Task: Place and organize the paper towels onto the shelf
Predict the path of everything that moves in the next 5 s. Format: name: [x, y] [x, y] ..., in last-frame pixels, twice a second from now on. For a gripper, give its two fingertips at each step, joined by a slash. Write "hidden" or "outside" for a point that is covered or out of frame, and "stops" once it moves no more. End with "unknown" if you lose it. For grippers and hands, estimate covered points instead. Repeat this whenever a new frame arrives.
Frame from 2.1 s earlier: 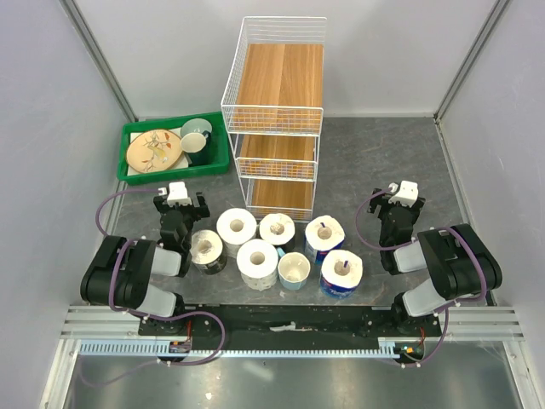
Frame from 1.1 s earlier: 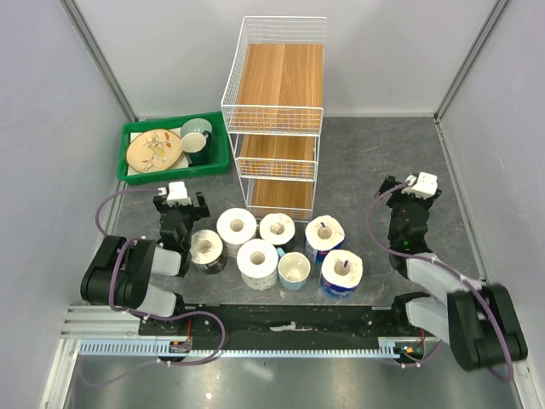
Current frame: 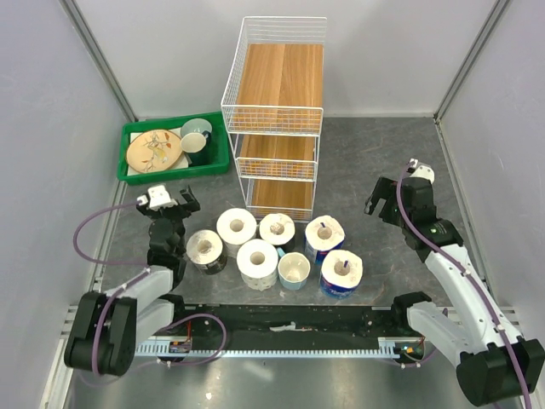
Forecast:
robot's left gripper: [158, 192]/[186, 184] [149, 183]/[173, 167] [158, 189]/[184, 176] [168, 202]/[193, 191] [172, 209]/[197, 200] [178, 211]/[204, 206] [185, 211]/[211, 208] [187, 211]/[213, 209] [188, 211]/[214, 210] stops
robot's right gripper: [368, 202]/[396, 211] [369, 209]/[397, 217] [377, 210]/[407, 219] [380, 211]/[410, 220] [375, 207]/[406, 214] [345, 219]/[374, 223] [329, 228]/[357, 229] [328, 229]/[354, 231] [326, 232]/[350, 234] [326, 231]/[346, 233] [326, 233]/[344, 234]

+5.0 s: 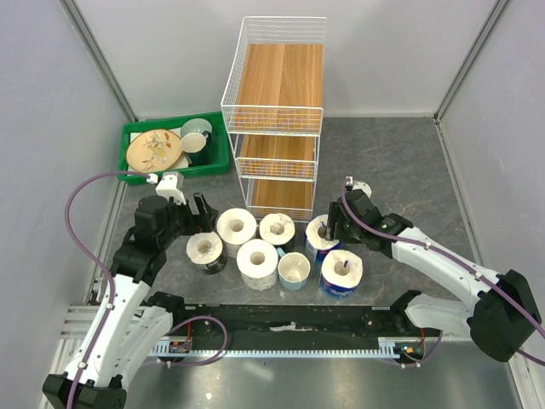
blue-wrapped paper roll: [324, 239] [329, 238] [344, 209] [334, 170] [313, 168] hidden hidden hidden hidden hidden hidden
robot's right gripper: [326, 233]/[344, 234] [335, 232]/[347, 233] [350, 205]/[361, 207] [341, 165]/[352, 167] [318, 160]/[328, 162] [309, 152]/[317, 155] [305, 151]/[316, 155] [301, 147]/[317, 155] [310, 136]/[327, 146] [330, 161]/[350, 171] [345, 223]/[370, 229]

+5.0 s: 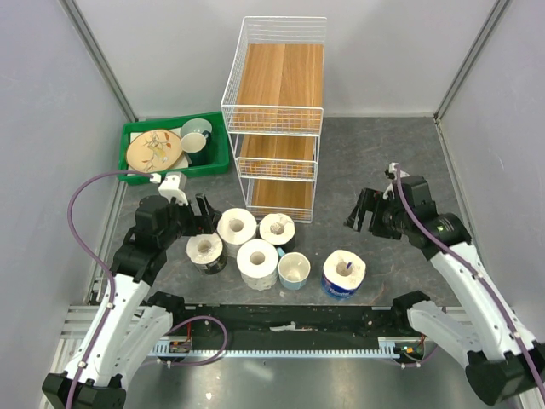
blue-wrapped paper roll: [343, 274] [343, 274] [343, 274] [343, 274] [343, 272] [339, 257] [337, 211] [335, 191] [330, 177] [334, 164] [330, 163]
robot's right gripper: [345, 223]/[370, 229] [352, 254]/[378, 260] [344, 262]/[369, 267] [346, 268]/[368, 272] [346, 265]/[362, 269] [348, 254]/[360, 257] [344, 205]/[356, 208] [336, 182]/[347, 185] [336, 172]/[346, 175] [342, 159]/[351, 164] [336, 157]/[345, 162]

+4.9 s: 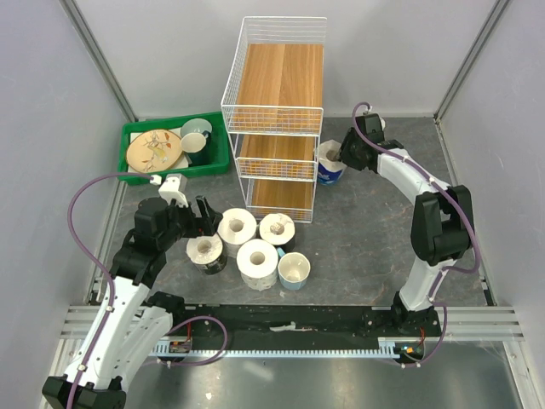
blue-wrapped paper roll: [330, 163] [329, 165] [321, 171] [306, 180] [300, 184] [297, 183] [295, 184] [293, 185] stops
robot's right gripper: [337, 159]/[346, 163] [337, 161]/[347, 166] [326, 167]/[336, 171] [315, 174]/[324, 176] [308, 178]/[317, 181] [307, 177]/[317, 180] [302, 174]/[315, 179] [298, 175]/[313, 181] [297, 174]/[311, 182] [297, 172]/[310, 181] [295, 167]/[308, 176]

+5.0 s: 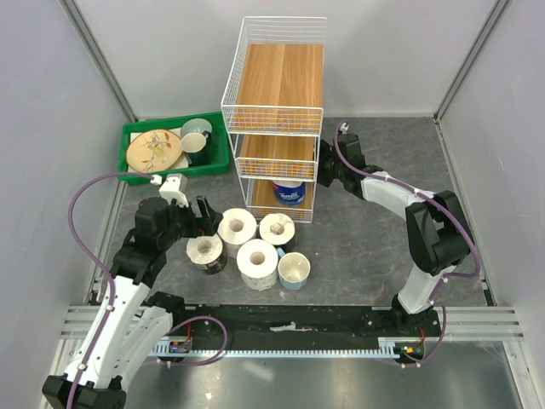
black-wrapped paper roll: [277, 233] [277, 233] [277, 233] [277, 233] [277, 233] [277, 233] [277, 233] [277, 233] [281, 233] [296, 233] [327, 231]
robot's right gripper: [296, 167]/[308, 176] [310, 167]/[323, 177] [335, 202]/[350, 213] [308, 242]/[328, 246] [290, 227]/[312, 233] [282, 227]/[304, 232] [278, 229]/[299, 234] [278, 230]/[296, 234] [284, 229]/[296, 232] [302, 230]/[314, 233] [337, 231]/[349, 236]

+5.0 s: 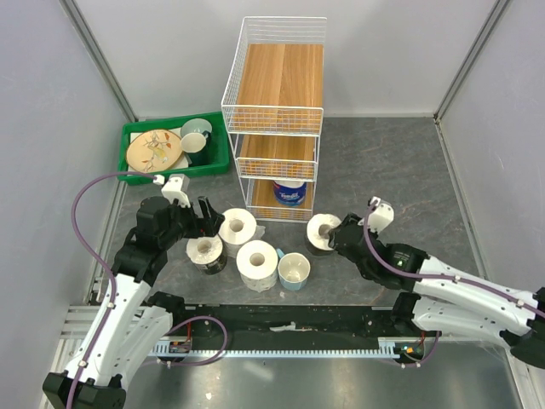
black-wrapped paper roll: [324, 234] [359, 200] [370, 157] [376, 117] [353, 90] [334, 96] [320, 101] [310, 107] hidden [301, 115] [301, 114]
robot's right gripper: [331, 232]/[343, 236] [365, 198]/[378, 205] [398, 153]/[411, 161] [391, 115]/[400, 123] [368, 85]/[376, 93] [345, 86]/[354, 92] [329, 94]/[339, 99] [321, 98]/[331, 104] [313, 100]/[324, 105] [311, 96]/[324, 103] [307, 93]/[320, 102]

